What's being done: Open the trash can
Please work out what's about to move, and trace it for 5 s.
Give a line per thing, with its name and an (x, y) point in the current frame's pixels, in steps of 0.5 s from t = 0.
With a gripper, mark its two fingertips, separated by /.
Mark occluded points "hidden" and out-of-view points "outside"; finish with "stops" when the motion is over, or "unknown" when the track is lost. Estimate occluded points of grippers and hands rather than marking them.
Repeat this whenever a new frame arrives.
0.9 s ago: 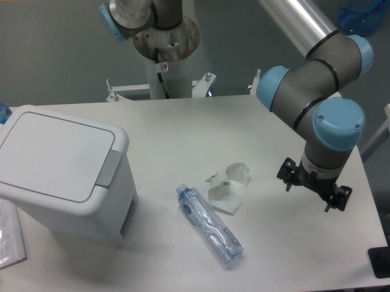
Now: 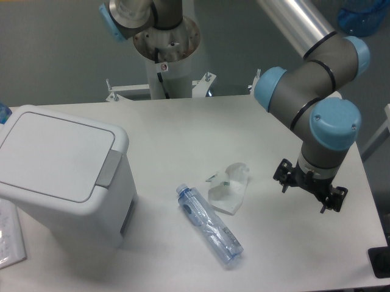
white trash can lid: (54, 156) (54, 156) (54, 156) (54, 156) (54, 156) (54, 156) (54, 156) (54, 156) (47, 152) (33, 141) (18, 131)
gripper: (325, 209)/(289, 190) (305, 214)/(266, 201) (277, 215)/(234, 201) (210, 212)/(164, 193) (165, 183)/(120, 165) (157, 188)/(113, 170) (152, 189)/(110, 170) (151, 190)/(109, 172) (152, 191)/(109, 173) (151, 191)/(109, 172) (153, 196)/(110, 177)

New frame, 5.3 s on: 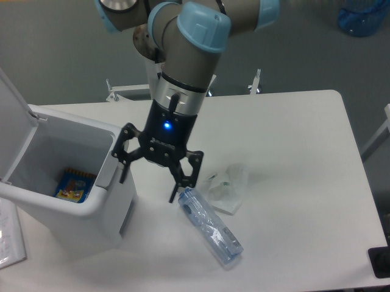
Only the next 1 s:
gripper: (167, 197)/(123, 179) (226, 222)/(182, 210) (276, 225)/(238, 213)

